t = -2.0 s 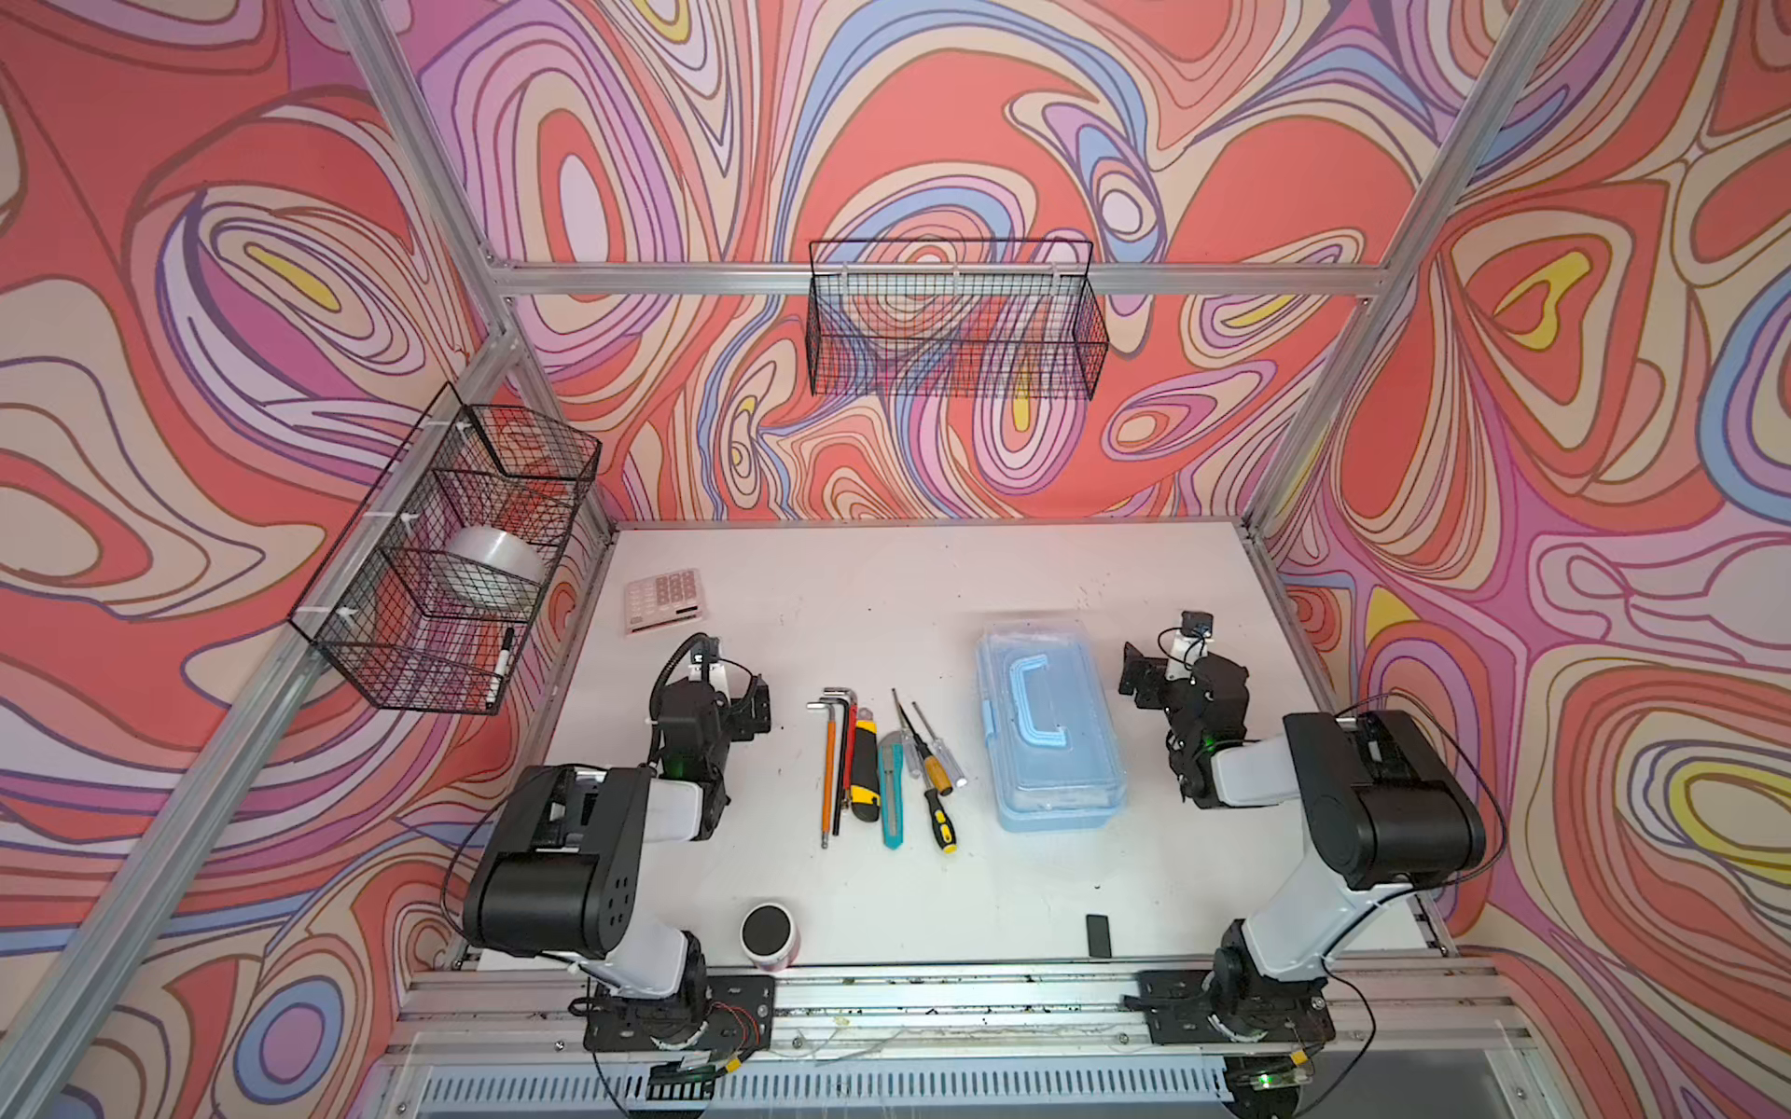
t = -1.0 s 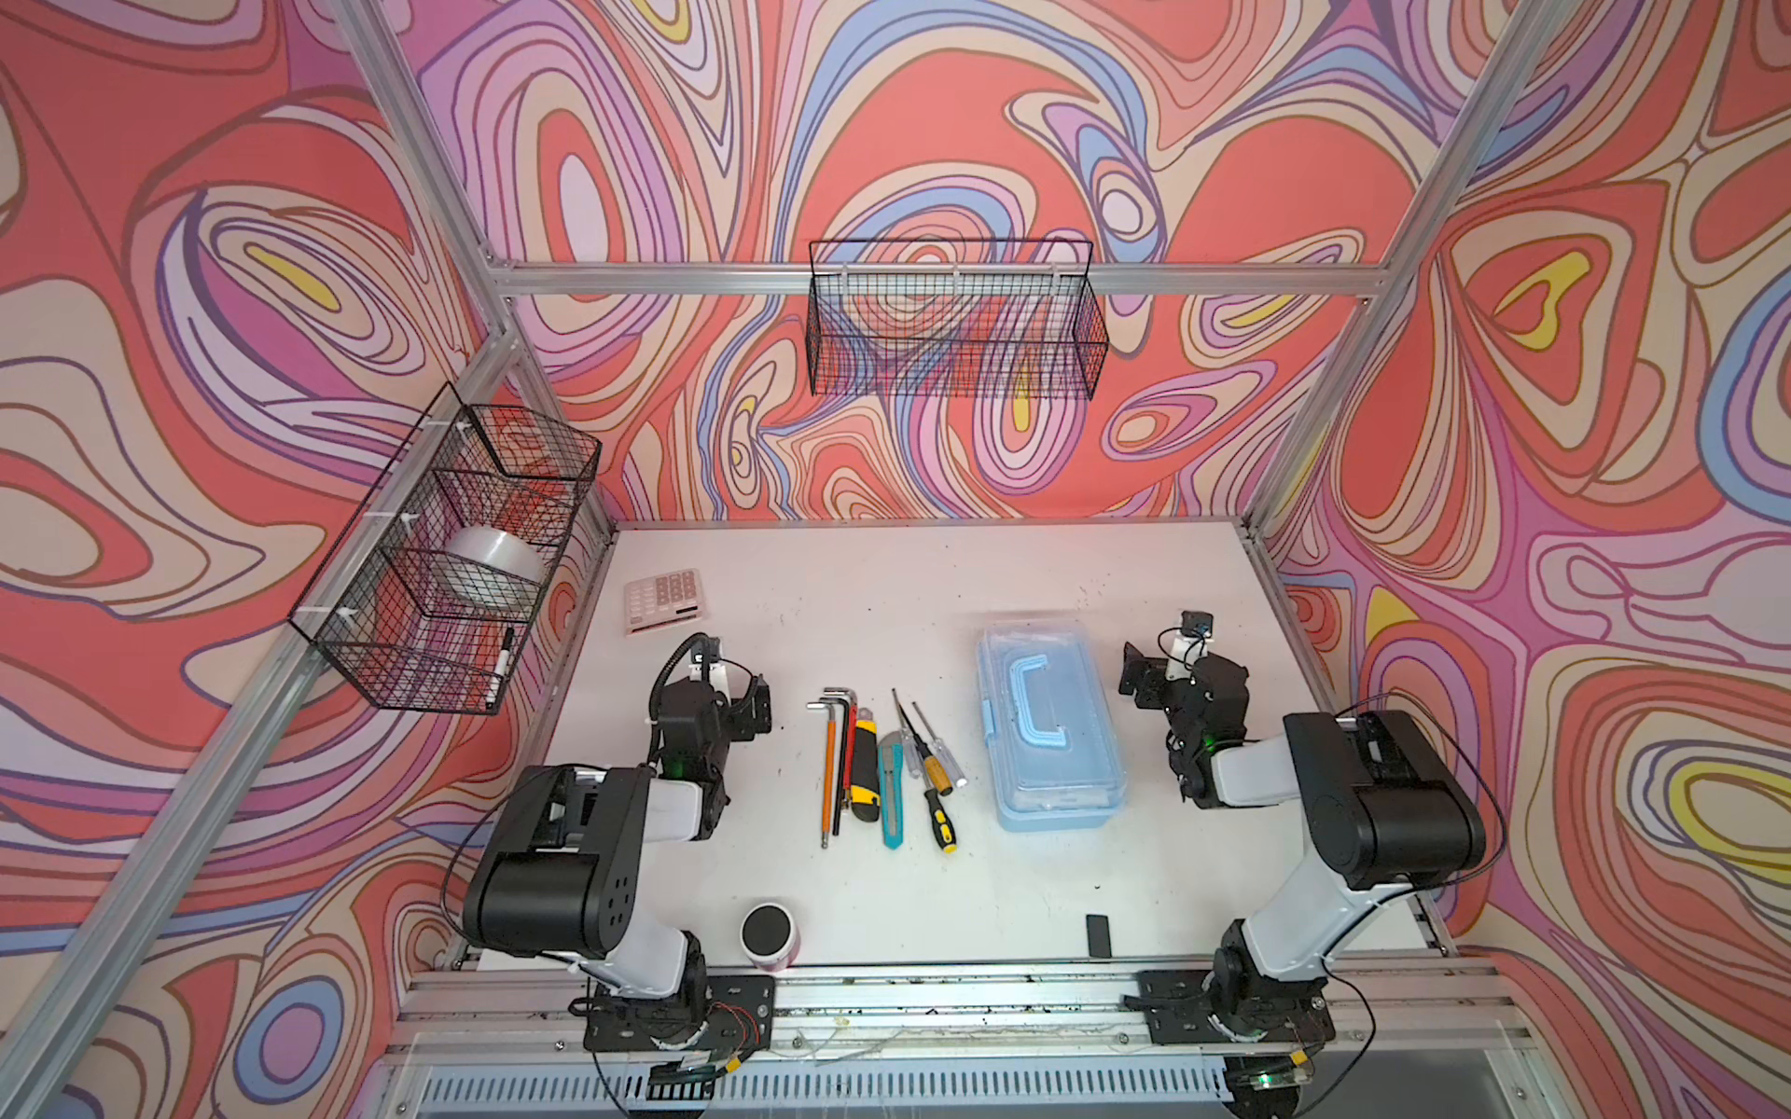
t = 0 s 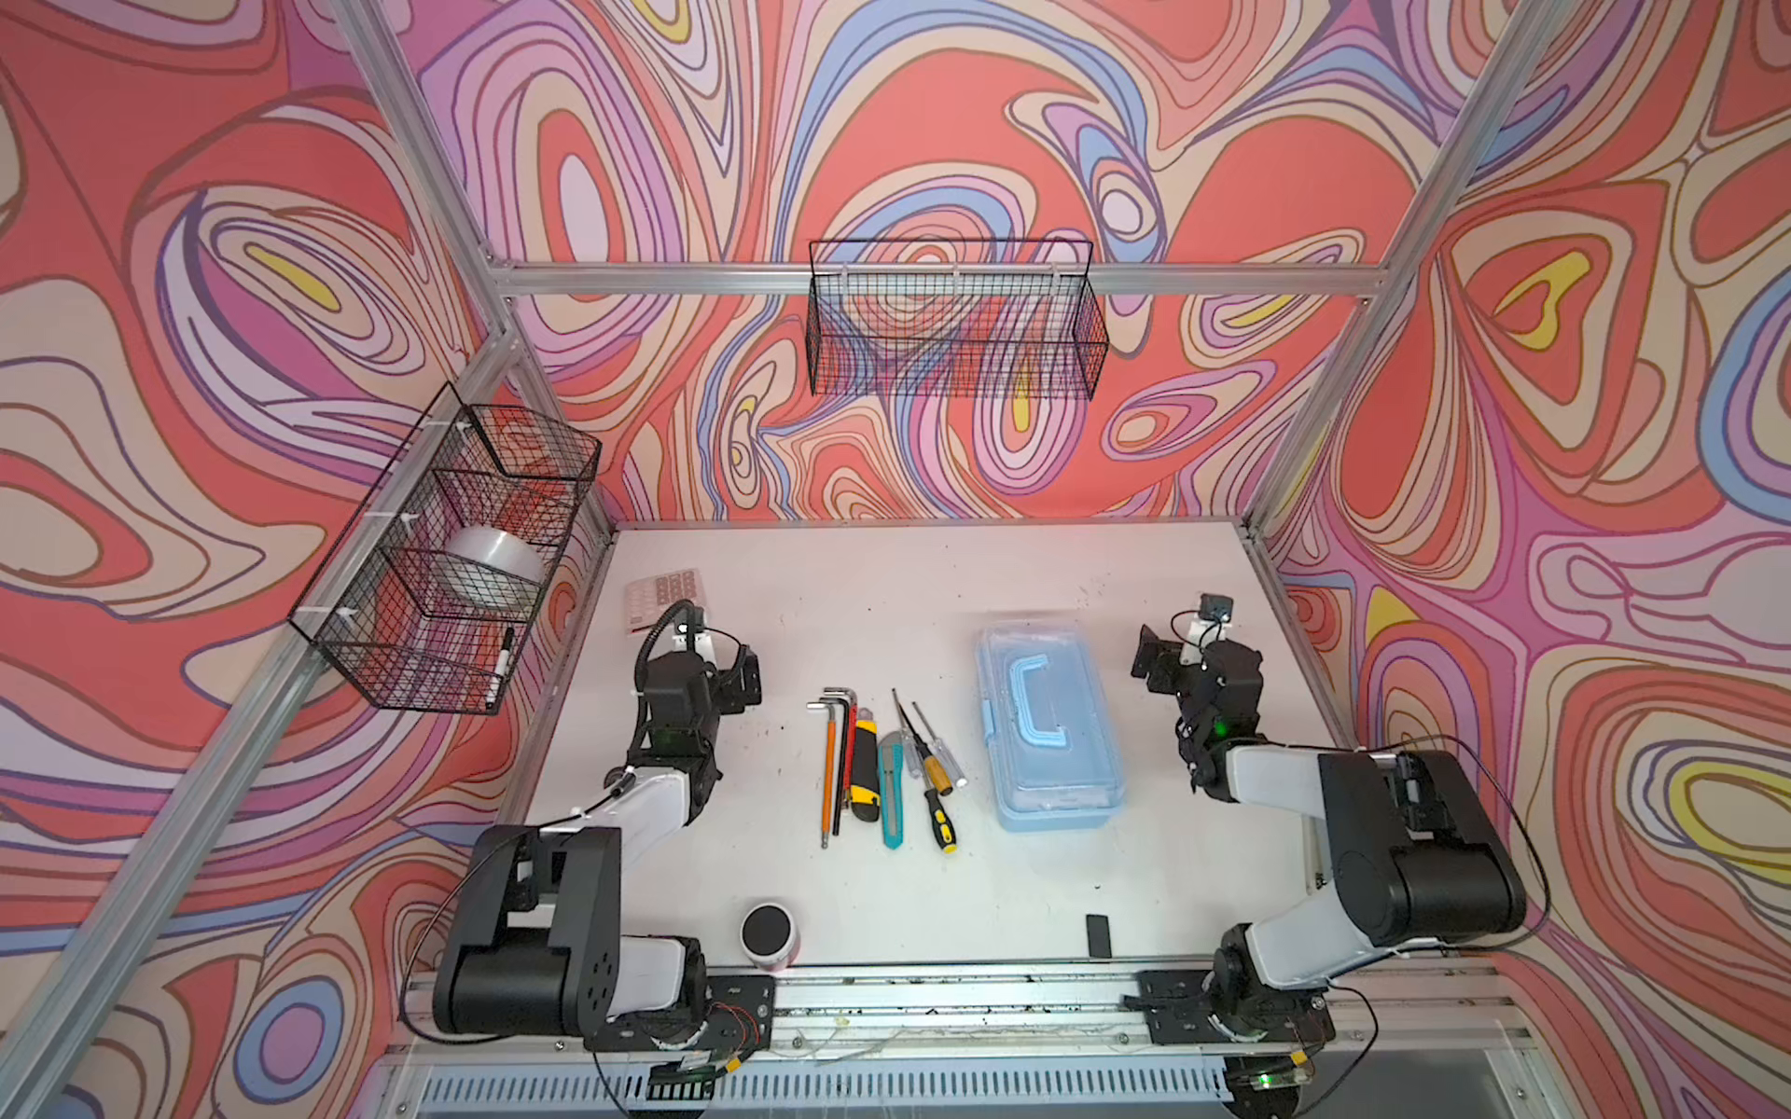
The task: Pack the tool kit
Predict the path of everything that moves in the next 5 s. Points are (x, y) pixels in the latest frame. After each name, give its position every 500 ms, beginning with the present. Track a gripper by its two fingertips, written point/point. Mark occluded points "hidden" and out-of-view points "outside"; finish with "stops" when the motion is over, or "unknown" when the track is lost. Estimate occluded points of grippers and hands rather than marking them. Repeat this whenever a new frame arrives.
robot's left gripper: (676, 652)/(745, 648) (724, 614)/(790, 598) (874, 672)/(929, 671) (917, 700)/(953, 697) (933, 714)/(967, 710) (955, 715)/(989, 710) (961, 720)/(994, 714) stops
robot's right gripper: (1146, 626)/(1211, 635) (1195, 560)/(1259, 587) (1069, 629)/(1095, 636) (1035, 676)/(1048, 681) (1024, 698)/(1038, 704) stops

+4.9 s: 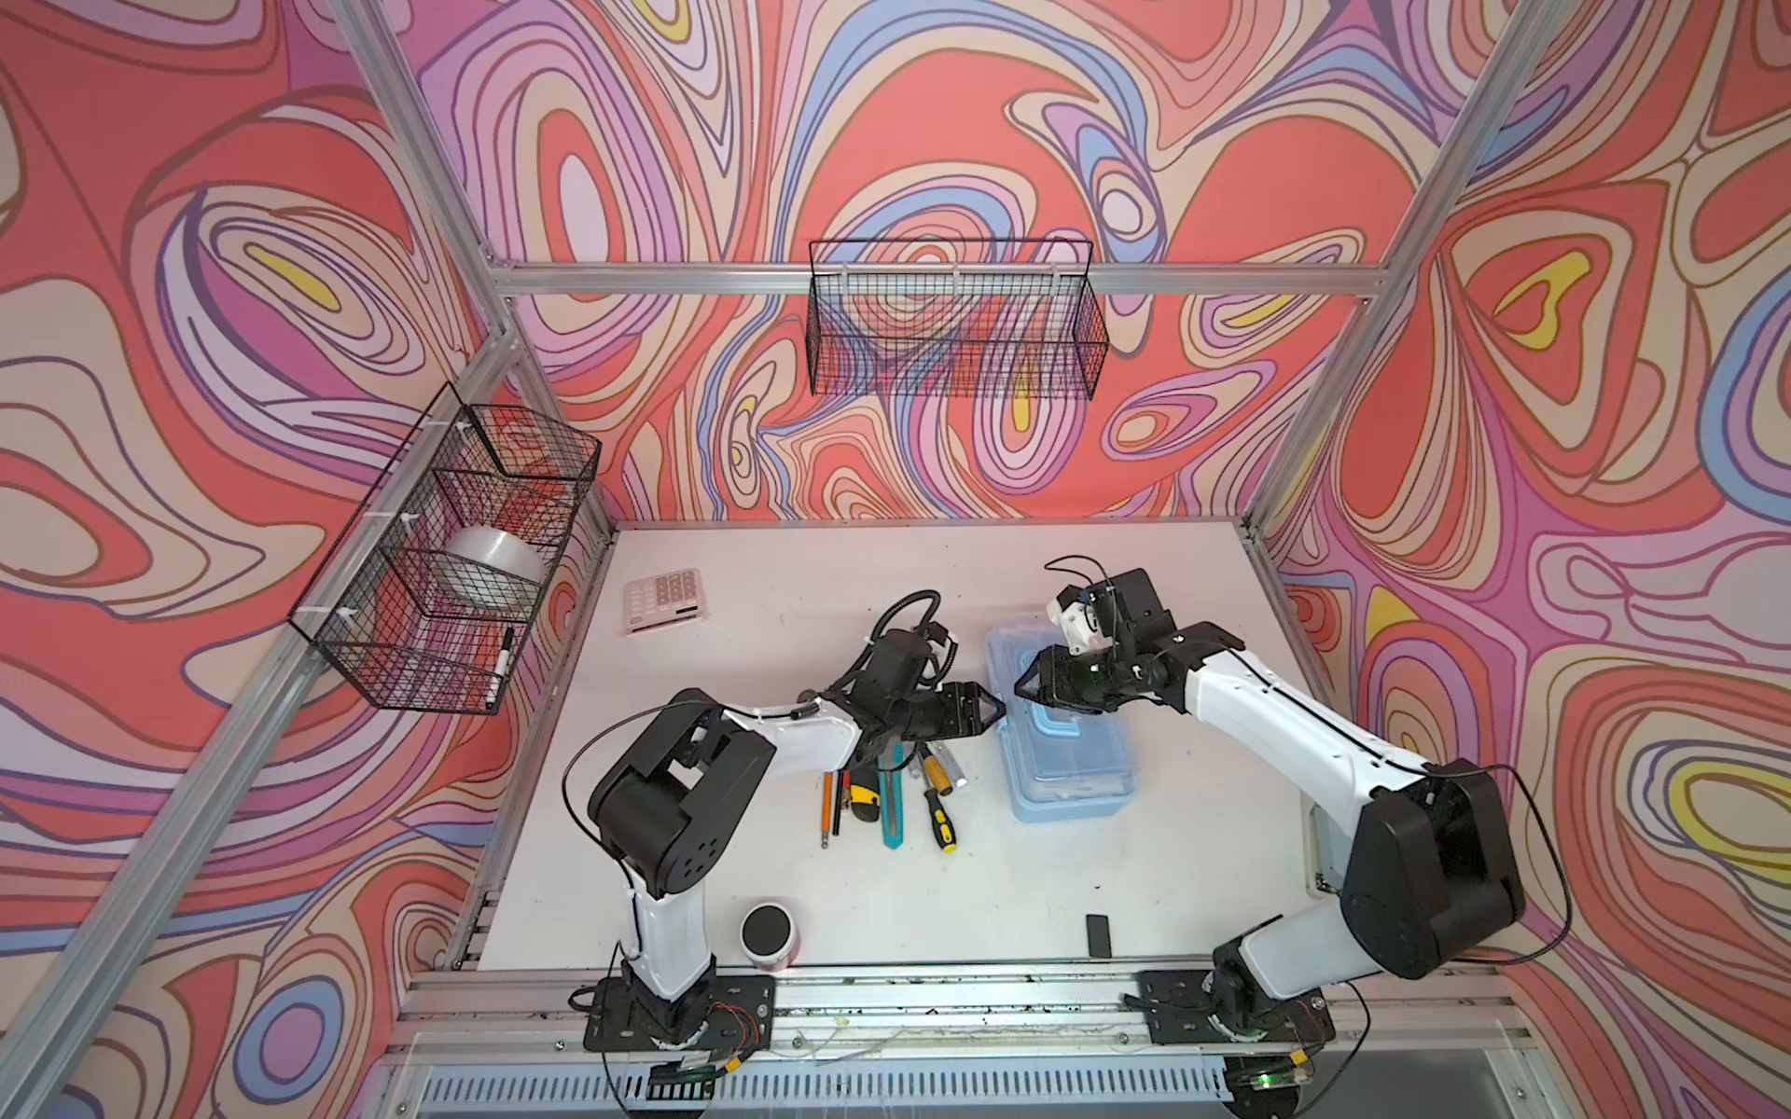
blue plastic toolbox with clear lid: (1058, 713) (1052, 713) (1054, 723) (1040, 692) stops
robot's left gripper: (972, 717)/(1005, 712) (963, 706)/(996, 700) (963, 703)/(996, 698) (952, 695)/(977, 684) (970, 688)/(987, 673) (977, 681)/(989, 666) (980, 677)/(989, 663) (976, 697)/(988, 681) (989, 679)/(997, 662) (988, 687)/(996, 668) (981, 653)/(985, 637)
robot's right gripper: (1017, 690)/(1040, 695) (1001, 689)/(1014, 698) (1012, 702)/(1016, 705) (1036, 651)/(1036, 656) stops

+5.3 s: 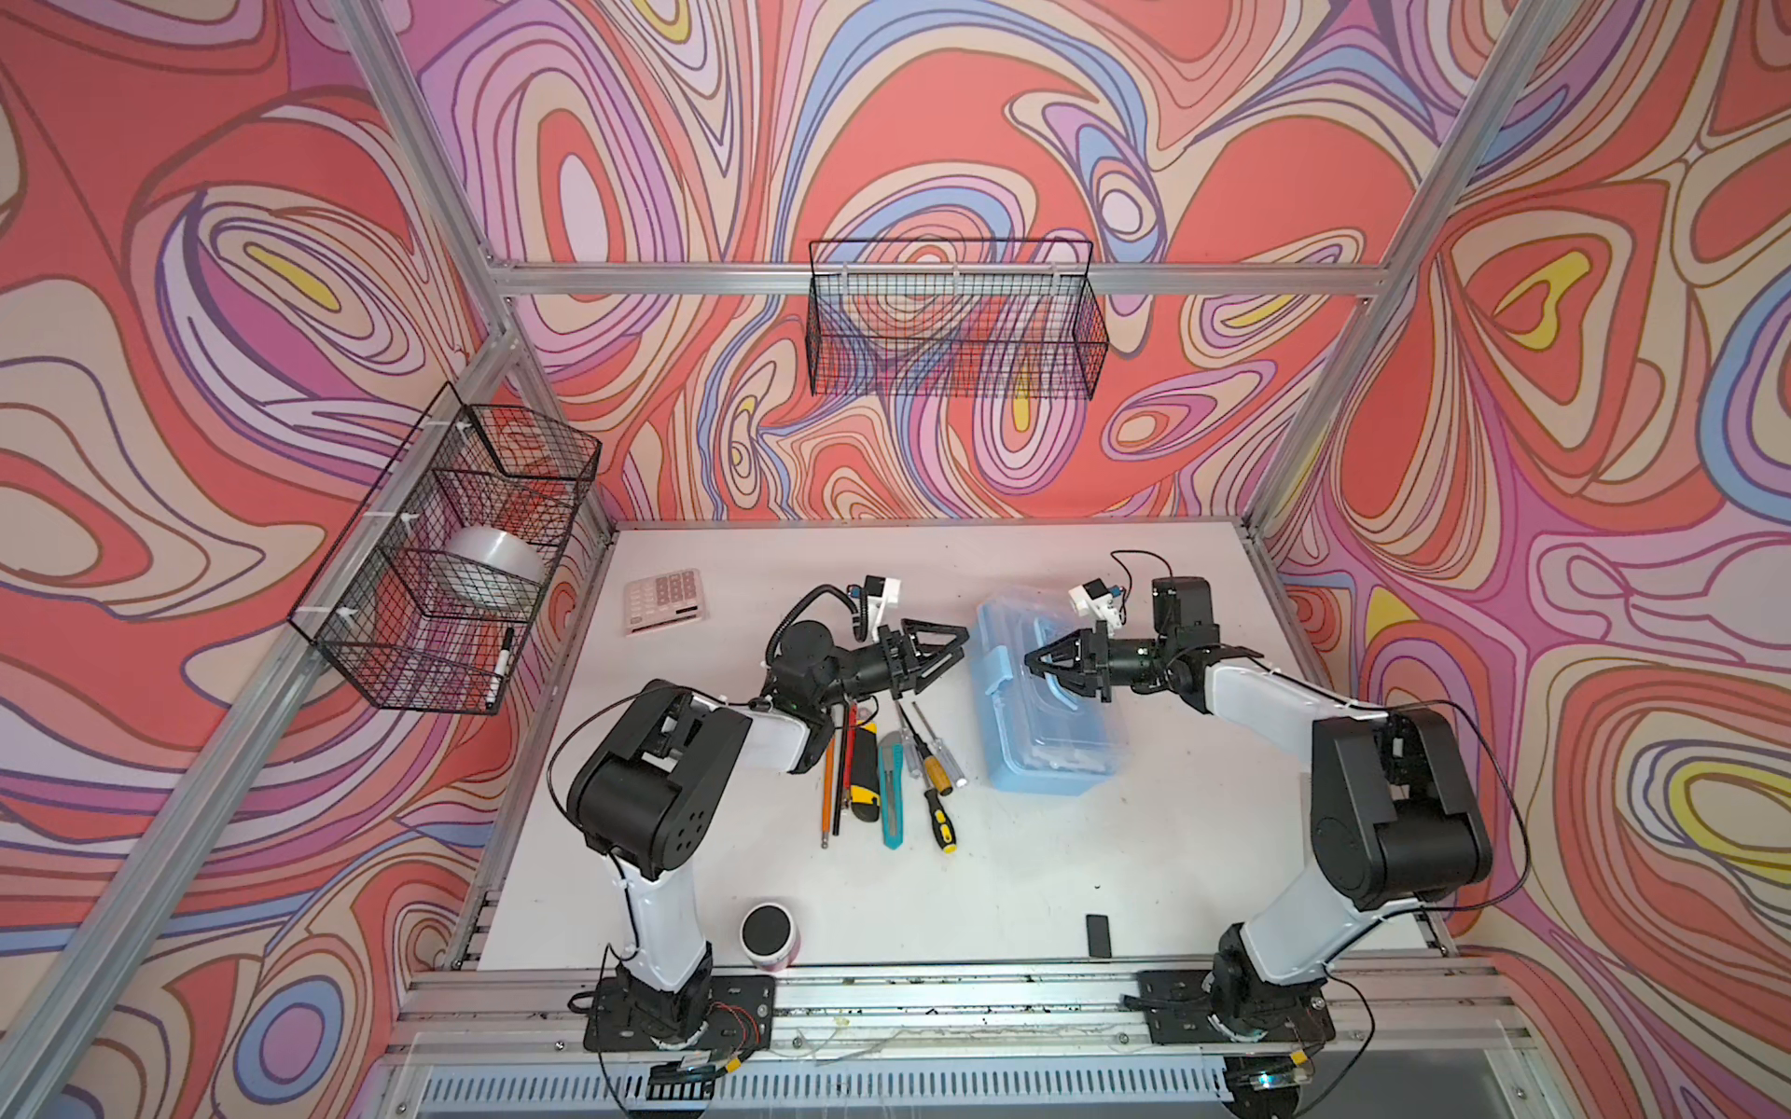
robot's left gripper: (962, 654)/(966, 638) (947, 666)/(959, 647) (964, 662)/(980, 646) (968, 667)/(987, 651) (984, 667)/(1001, 649) (990, 661)/(1007, 643) (1022, 635)/(1039, 618) (1095, 603)/(1116, 590) (1068, 634)/(1108, 620) (860, 663)/(924, 654) (803, 725)/(853, 722)
robot's right gripper: (1027, 662)/(1028, 666) (1011, 670)/(1015, 673) (1006, 663)/(1008, 667) (1007, 668)/(1008, 672) (1008, 676)/(1009, 681) (1028, 662)/(1036, 678) (1095, 631)/(1110, 647) (1143, 630)/(1167, 652) (1170, 631)/(1199, 651) (1050, 666)/(1083, 670) (992, 693)/(1015, 692)

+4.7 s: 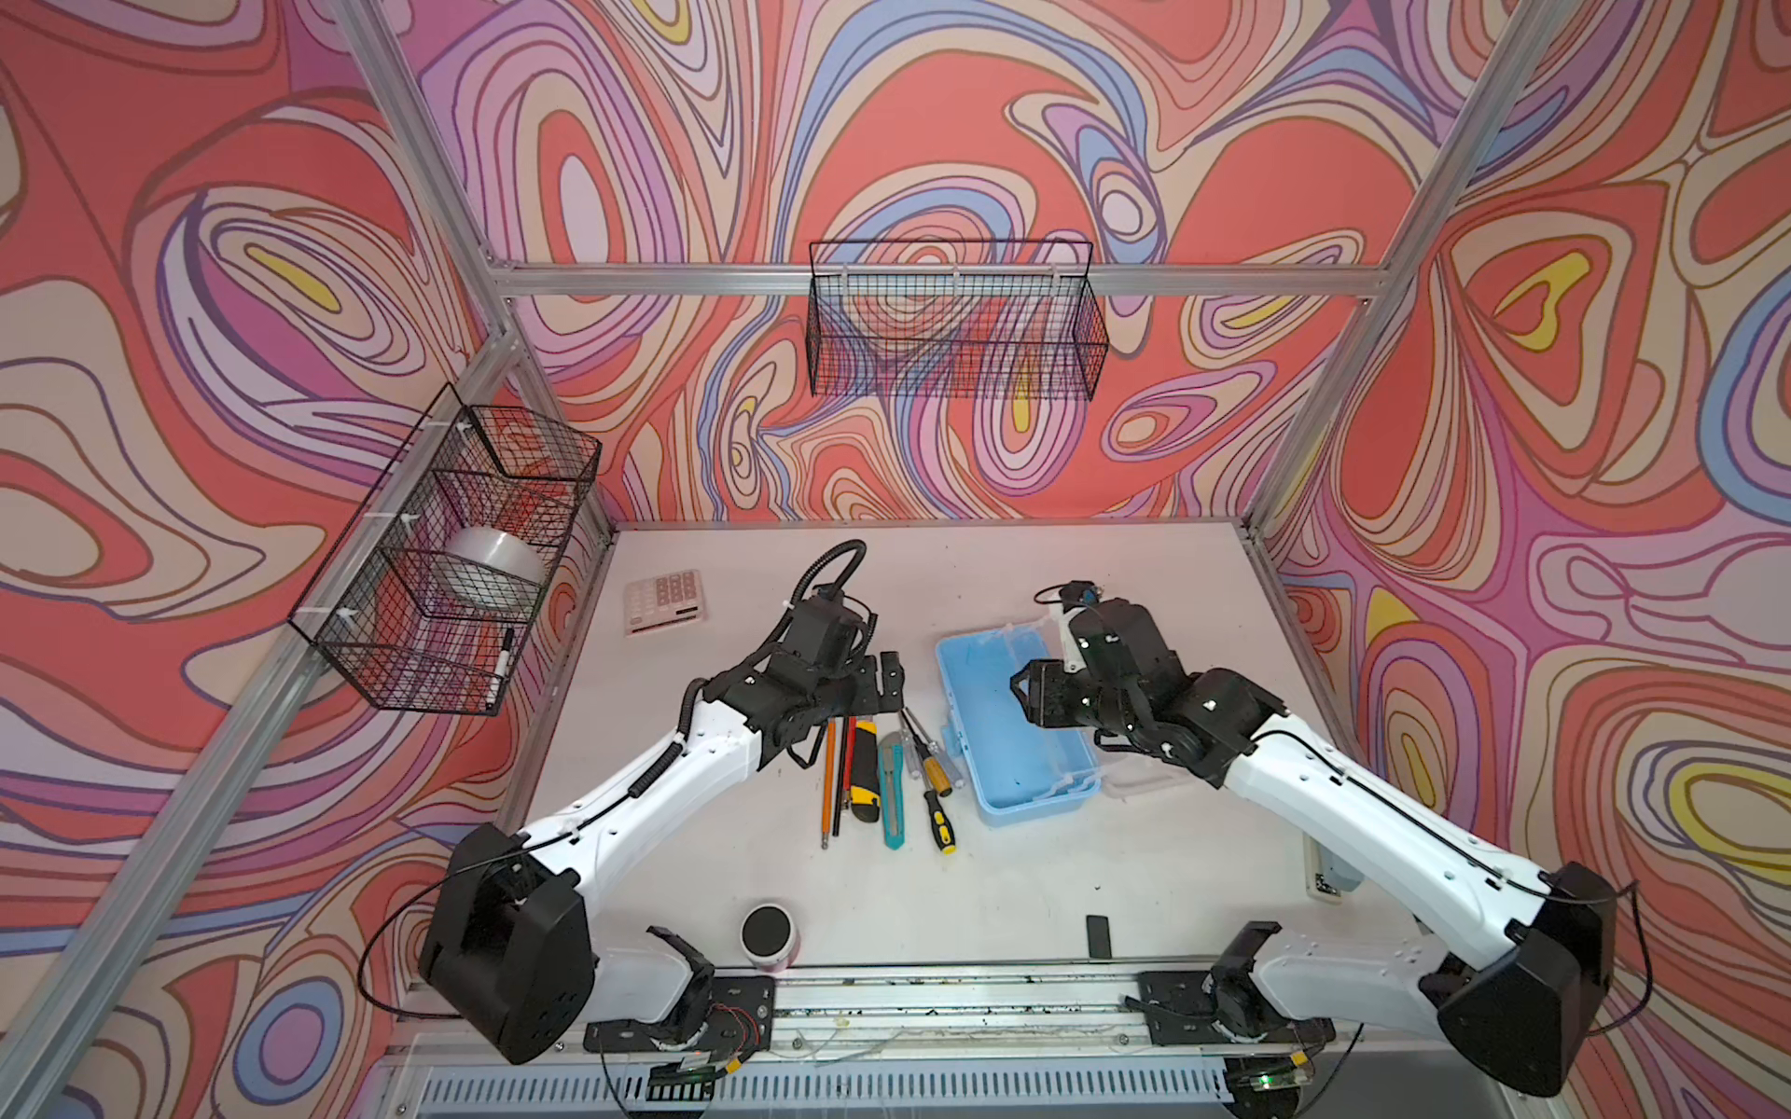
orange hex key: (828, 769) (828, 769) (828, 769) (826, 767) (828, 767) (836, 754) (929, 721) (989, 711) (1000, 721) (1014, 730) (1021, 734)
robot's left gripper: (831, 680)/(899, 675) (808, 726)/(839, 724) (814, 740)/(834, 739) (819, 752)/(833, 751) (826, 742)/(828, 742) (829, 728)/(830, 727) (935, 687)/(937, 686) (982, 680)/(983, 679) (993, 691)/(994, 690) (997, 693)/(1006, 688) (988, 687)/(1006, 681)
robot's right gripper: (1012, 682)/(1045, 682) (992, 693)/(1014, 693) (990, 700)/(1011, 699) (990, 703)/(1011, 703) (988, 705)/(1010, 704) (985, 704)/(1007, 703) (1010, 683)/(1029, 684) (1019, 687)/(1039, 688) stops

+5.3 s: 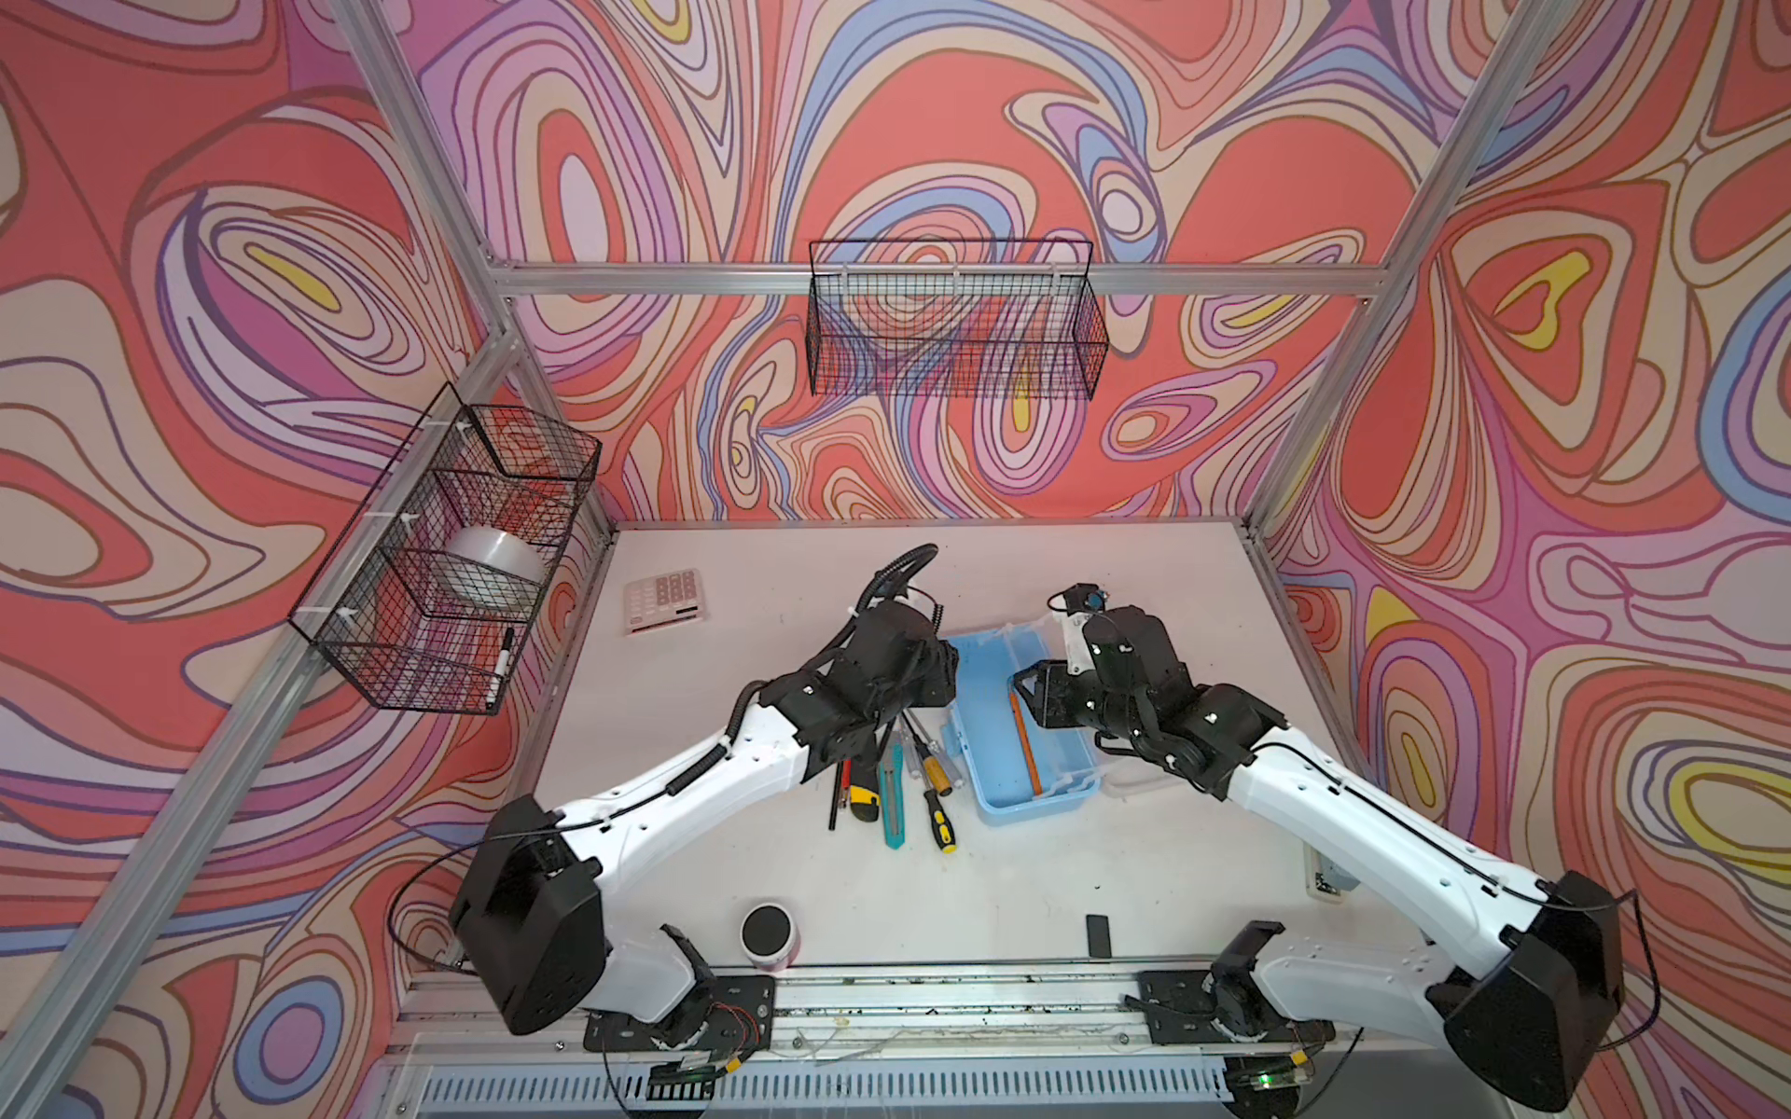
black hex key: (837, 761) (837, 761) (837, 761) (837, 761) (836, 761) (828, 759) (830, 761) (864, 739) (948, 711) (980, 715) (984, 727)
robot's left gripper: (915, 656)/(953, 655) (802, 721)/(834, 717) (822, 734)/(843, 732) (824, 737)/(842, 735) (827, 738)/(844, 737) (829, 732)/(831, 732) (828, 739)/(829, 739) (857, 707)/(858, 707) (957, 674)/(958, 673) (980, 686)/(981, 685) (980, 699)/(982, 698)
robot's right gripper: (1014, 679)/(1034, 679) (975, 704)/(993, 702) (971, 704)/(988, 703) (973, 710)/(991, 709) (974, 714)/(991, 713) (975, 716)/(993, 715) (977, 717)/(995, 716) (978, 713)/(995, 712) (1007, 685)/(1024, 687) (1018, 700)/(1035, 702) (1018, 705)/(1035, 707)

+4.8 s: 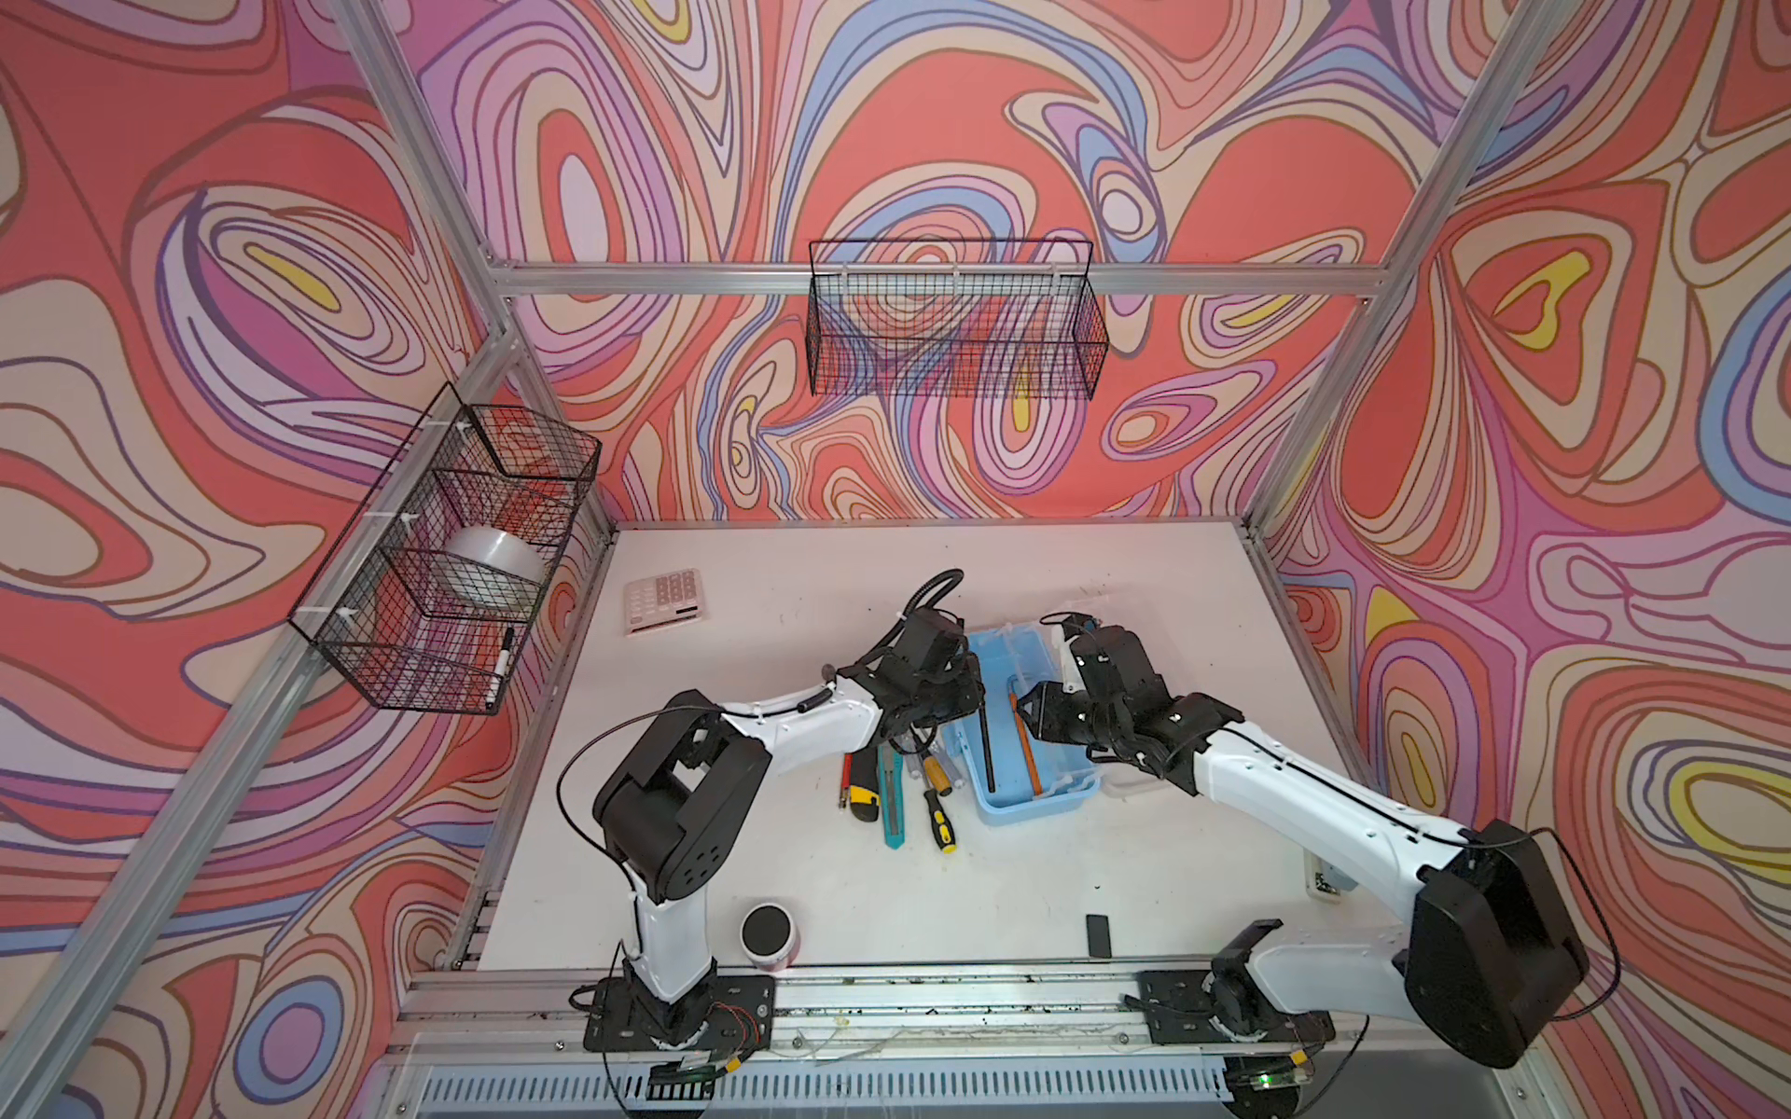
robot's left gripper: (981, 692)/(982, 692) (977, 698)/(986, 695) (975, 685)/(987, 682) (898, 675)/(923, 673) (842, 718)/(861, 715) (835, 739)/(851, 738) (840, 738)/(855, 738) (840, 732)/(852, 732) (840, 734)/(848, 734) (841, 733)/(845, 733) (844, 713)/(848, 713)
robot's right gripper: (1019, 705)/(1036, 707) (1016, 705)/(1033, 707) (1015, 706)/(1031, 708) (1004, 705)/(1025, 707) (979, 709)/(996, 709) stops

